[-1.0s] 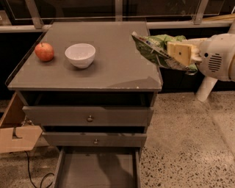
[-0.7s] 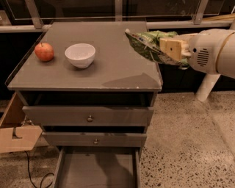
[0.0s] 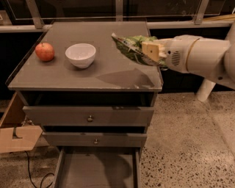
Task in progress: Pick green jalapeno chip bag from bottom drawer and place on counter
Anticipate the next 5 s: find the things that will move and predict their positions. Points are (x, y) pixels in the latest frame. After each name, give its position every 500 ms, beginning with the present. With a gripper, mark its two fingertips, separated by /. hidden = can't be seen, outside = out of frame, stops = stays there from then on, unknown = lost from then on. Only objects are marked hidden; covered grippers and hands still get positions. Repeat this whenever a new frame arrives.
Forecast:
green jalapeno chip bag: (140, 51) (135, 50) (130, 40) (130, 40) (127, 40) (127, 42) (127, 44) (124, 48) (123, 53) (124, 57) (124, 60)
robot gripper with tan fingers: (142, 47)/(149, 44) (137, 46)/(144, 42) (133, 36)/(140, 33) (132, 36)/(139, 33) (130, 37)/(136, 34) (129, 39)/(136, 36) (130, 41)/(136, 38) (126, 45)/(132, 42) (124, 51)/(130, 48) (124, 55)/(131, 52) (125, 59)/(132, 57)

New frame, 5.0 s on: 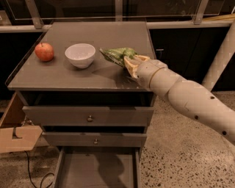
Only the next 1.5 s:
green jalapeno chip bag: (124, 60) (123, 59) (123, 59) (134, 52)
robot gripper with tan fingers: (125, 59)/(132, 57) (124, 58)/(131, 55) (124, 58)/(131, 55) (112, 68)/(147, 49)

